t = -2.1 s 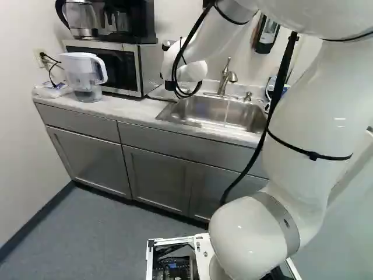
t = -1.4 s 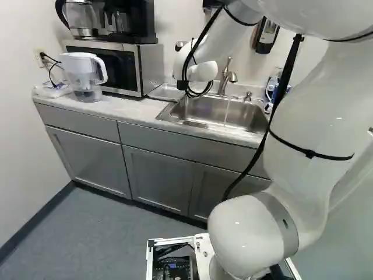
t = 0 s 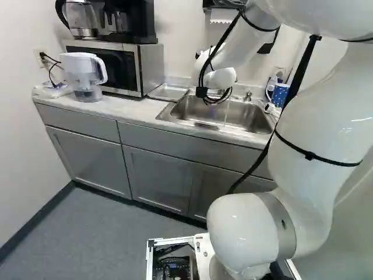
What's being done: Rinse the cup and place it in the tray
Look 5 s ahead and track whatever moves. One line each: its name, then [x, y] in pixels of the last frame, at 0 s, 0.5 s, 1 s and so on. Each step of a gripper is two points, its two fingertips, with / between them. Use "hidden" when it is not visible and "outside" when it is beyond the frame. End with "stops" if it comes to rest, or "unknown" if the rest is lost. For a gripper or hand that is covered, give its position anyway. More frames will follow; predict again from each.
black cup: [203, 84] [206, 91] [209, 97] [213, 101] [218, 104] [224, 104] [229, 104] stops
robot gripper: [197, 79]/[210, 80] [200, 86]/[213, 87] [203, 92]/[216, 94] [207, 96]/[220, 98] [213, 99]/[226, 100] [219, 99]/[232, 101] [224, 99]/[236, 101] stops

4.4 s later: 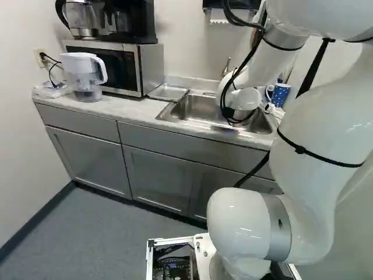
black cup: [230, 104] [230, 104] [230, 104] [230, 104] [230, 104] [230, 104] [230, 104] [230, 104] [230, 104] [225, 102] [218, 97]
robot gripper: [225, 99]/[238, 101] [225, 99]/[238, 101] [225, 99]/[238, 101] [225, 99]/[238, 101] [225, 99]/[238, 101] [225, 99]/[238, 101] [225, 99]/[238, 101] [225, 99]/[238, 101] [225, 99]/[238, 101] [220, 97]/[233, 98] [213, 92]/[226, 94]

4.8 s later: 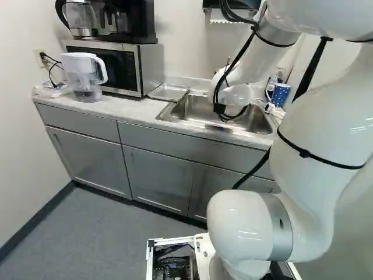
black cup: [221, 100] [214, 93] [207, 86] [206, 84] [204, 81] [203, 78] [203, 74] [203, 73] [203, 72] stops
robot gripper: [216, 94]/[229, 96] [208, 88]/[221, 90] [202, 81]/[214, 83] [200, 78]/[213, 80] [199, 76]/[211, 78] [198, 72]/[210, 73] [198, 68]/[211, 70] [199, 66]/[211, 70] [200, 65]/[212, 71] [203, 63]/[211, 73] [206, 62]/[211, 74]

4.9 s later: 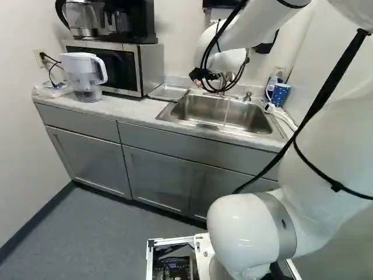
robot gripper: [206, 62]/[211, 73] [208, 61]/[210, 74] [211, 61]/[208, 74] [213, 62]/[207, 73] stops

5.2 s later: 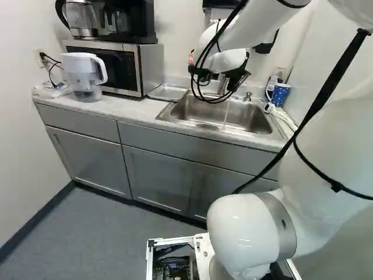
black cup: hidden hidden hidden [205, 68] [204, 69] [204, 71] [203, 72] [203, 72] [201, 71] [199, 71] [189, 69]
robot gripper: [215, 63]/[205, 71] [214, 62]/[206, 72] [211, 62]/[208, 73] [209, 61]/[209, 74] [206, 62]/[210, 73] [203, 64]/[211, 72] [200, 65]/[212, 71] [198, 66]/[210, 69] [195, 66]/[208, 67] [193, 65]/[206, 66] [183, 64]/[196, 65]

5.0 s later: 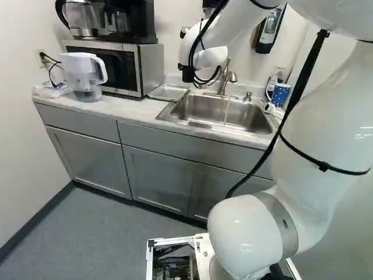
black cup: [189, 69] [180, 69] [176, 72] [173, 76] [172, 81] [171, 84] stops
robot gripper: [183, 64]/[196, 65] [174, 64]/[187, 65] [169, 67]/[182, 68] [166, 71]/[179, 72] [165, 76]/[179, 77] [163, 79]/[180, 80] [160, 77]/[182, 79] [160, 71]/[182, 73] [160, 65]/[182, 67] [161, 60]/[183, 61] [163, 54]/[186, 55]

